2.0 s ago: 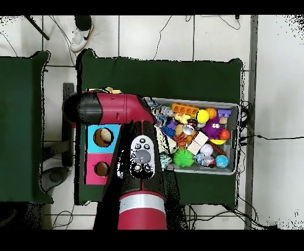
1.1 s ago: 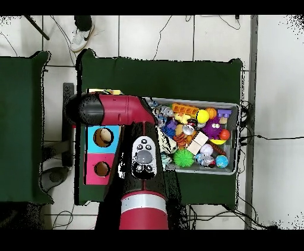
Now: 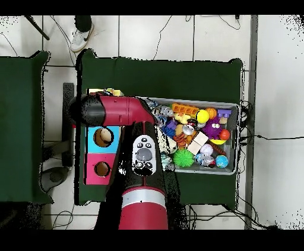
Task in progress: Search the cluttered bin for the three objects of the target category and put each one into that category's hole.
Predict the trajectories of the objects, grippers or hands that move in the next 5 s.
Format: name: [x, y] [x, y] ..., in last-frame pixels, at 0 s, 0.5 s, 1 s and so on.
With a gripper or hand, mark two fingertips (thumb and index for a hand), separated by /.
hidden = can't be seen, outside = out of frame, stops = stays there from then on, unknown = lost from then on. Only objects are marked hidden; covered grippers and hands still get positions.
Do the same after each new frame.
colorful spotted cloth: [107, 96] [107, 96] [107, 95] [106, 95] [105, 95] [105, 96] [105, 100] [105, 102] [104, 104] stops
orange bowl: hidden [5, 20] [1, 61] [14, 108] [4, 153] [0, 167] stops
magenta bowl: hidden [5, 27] [3, 75] [3, 80] [3, 82] [3, 81] [0, 73] hidden hidden hidden hidden
human hand: outside [16, 18]/[20, 22] [7, 60]/[12, 63] [24, 93]/[35, 98] [11, 139]/[18, 143] [14, 101]/[18, 105] [4, 74]/[10, 82] outside outside outside outside
gripper: [107, 97]/[107, 97] [107, 97]/[107, 97] [106, 97]/[106, 97] [104, 97]/[104, 97] [103, 97]/[103, 97] [103, 98]/[103, 98] [105, 106]/[105, 106] [105, 107]/[105, 107] [105, 105]/[105, 105] stops

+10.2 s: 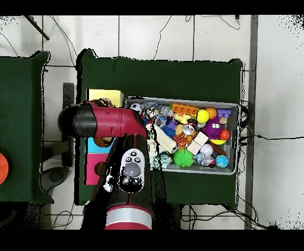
gripper: [103, 105]/[103, 105] [99, 104]/[102, 105] [95, 104]/[106, 105] [96, 103]/[106, 105] [91, 101]/[102, 102] [93, 98]/[93, 98] [94, 98]/[94, 98] [96, 97]/[96, 97] [102, 97]/[102, 97] [110, 96]/[110, 96] [109, 98]/[109, 98]

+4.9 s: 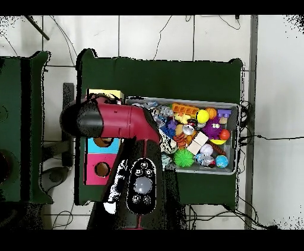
gripper: [110, 97]/[110, 97] [104, 103]/[104, 103] [108, 104]/[108, 104] [114, 105]/[114, 105] [106, 106]/[106, 106] [89, 108]/[89, 108] [101, 109]/[101, 109] [102, 107]/[102, 107] [106, 99]/[106, 99] [114, 93]/[114, 93] [111, 92]/[111, 92]

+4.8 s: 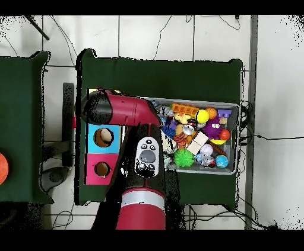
gripper: [114, 92]/[114, 92] [105, 94]/[105, 94] [99, 100]/[99, 100] [107, 106]/[107, 106] [110, 111]/[110, 111] [107, 114]/[107, 114] [105, 115]/[105, 115] [107, 114]/[107, 114] [108, 110]/[108, 110] [104, 108]/[104, 108] [104, 105]/[104, 105]

